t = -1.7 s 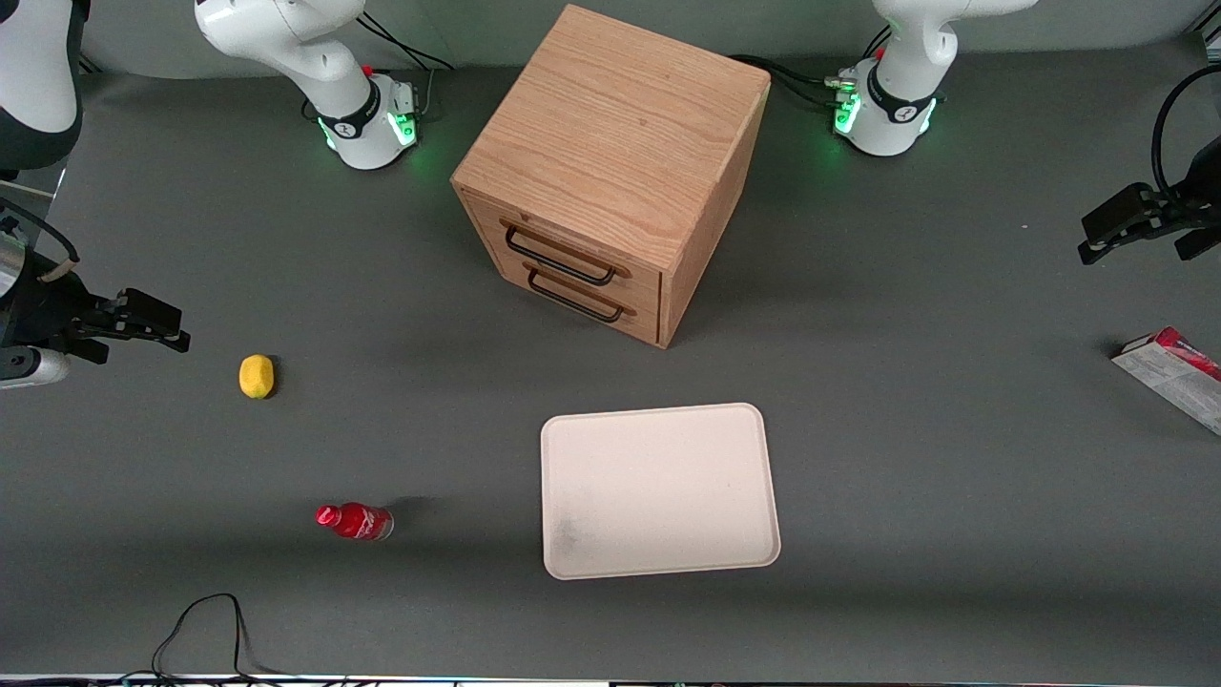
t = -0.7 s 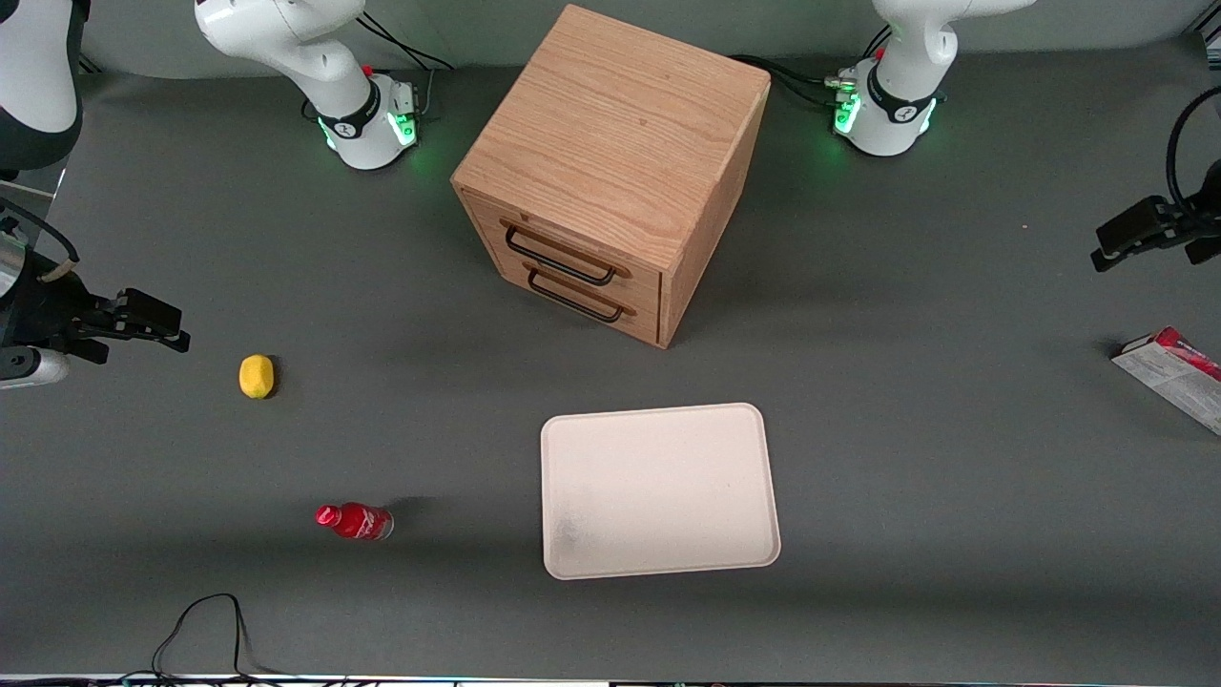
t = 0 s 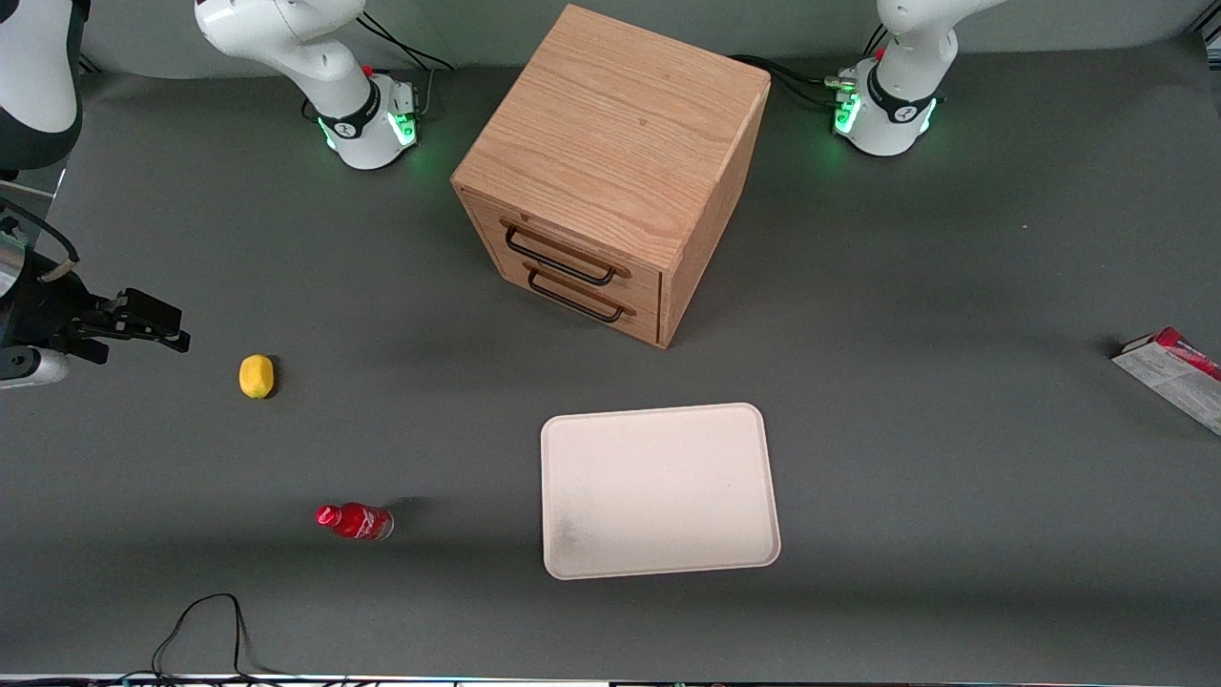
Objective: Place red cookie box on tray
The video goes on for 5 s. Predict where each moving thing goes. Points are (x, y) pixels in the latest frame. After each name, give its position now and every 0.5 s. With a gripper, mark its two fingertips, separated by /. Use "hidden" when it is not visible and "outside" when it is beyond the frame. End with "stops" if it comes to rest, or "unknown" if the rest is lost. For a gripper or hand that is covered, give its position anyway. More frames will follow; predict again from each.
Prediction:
gripper: outside outside outside outside outside (1216, 404)/outside (1203, 403)/(1210, 381) (1208, 391)/(1209, 390) outside outside outside

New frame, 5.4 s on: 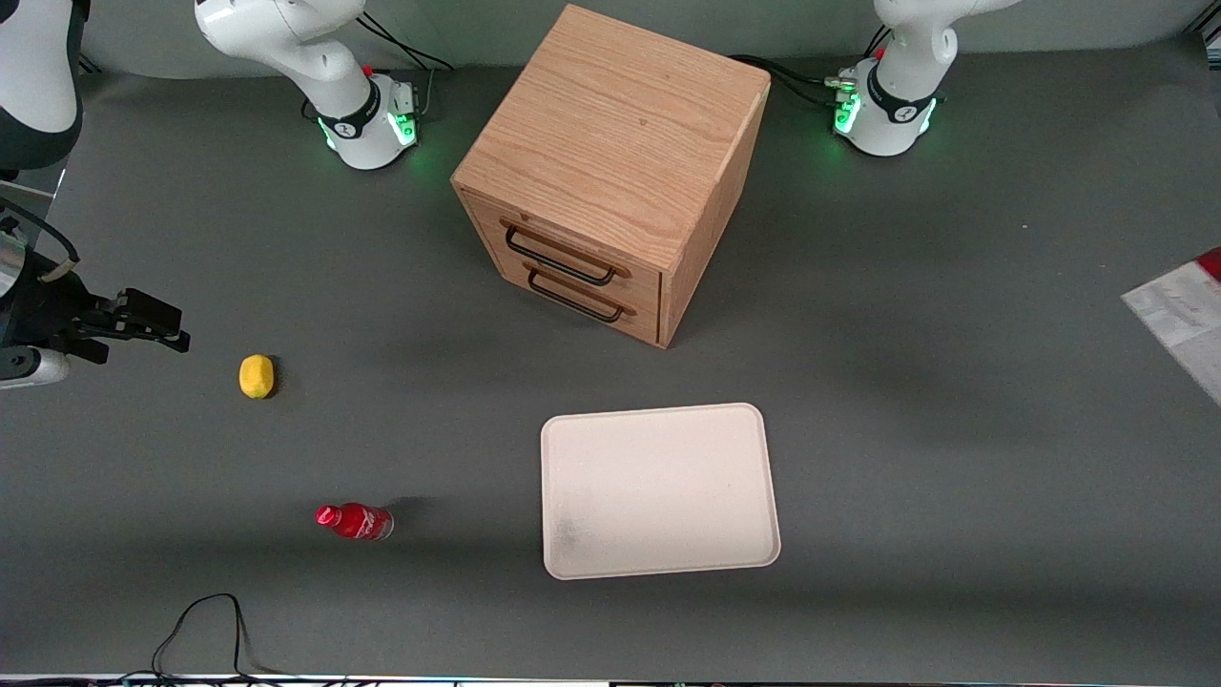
red and white cookie box: (1196, 332) (986, 346) (831, 367) (776, 414) (758, 478) stops
gripper: outside (981, 345)/(984, 344) (811, 341)/(814, 341) (770, 399)/(773, 399) (754, 473)/(756, 473) (756, 482)/(757, 482) (749, 479)/(760, 478) (737, 472)/(794, 466) (834, 350)/(913, 338) (1036, 244)/(1131, 238) (1118, 270)/(1213, 268)

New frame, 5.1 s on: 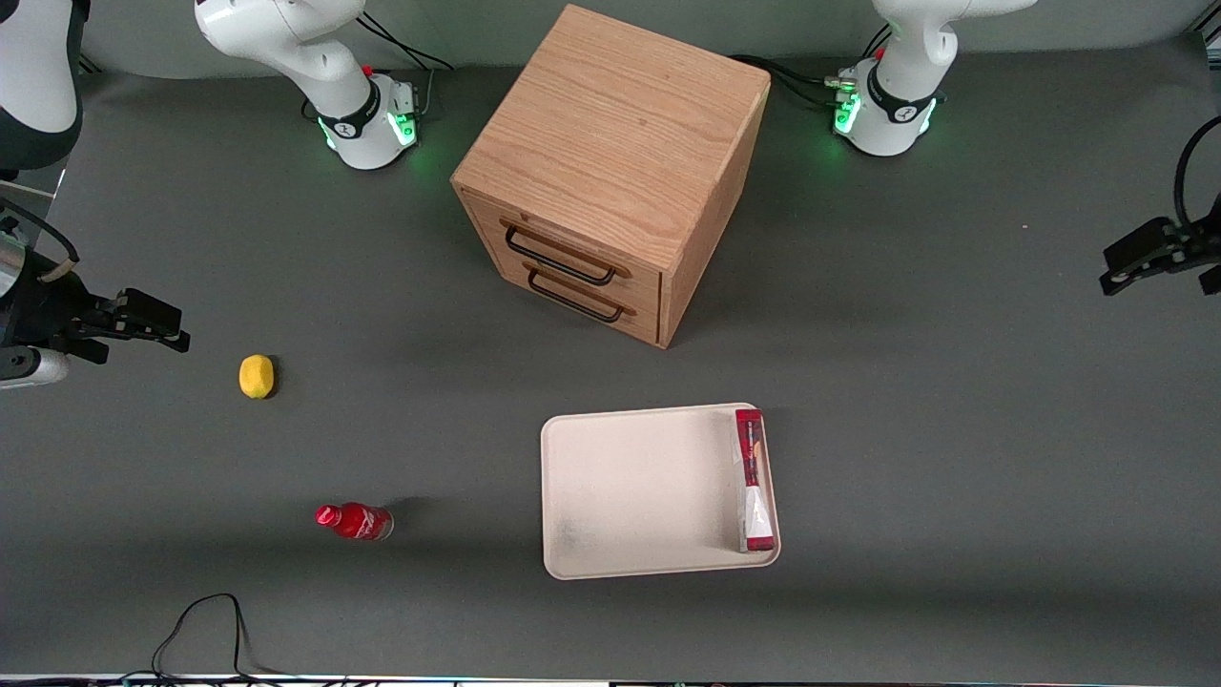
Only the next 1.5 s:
gripper: (1107, 287)/(1200, 286) (1090, 287)/(1181, 285) (1075, 280)/(1165, 276) unknown

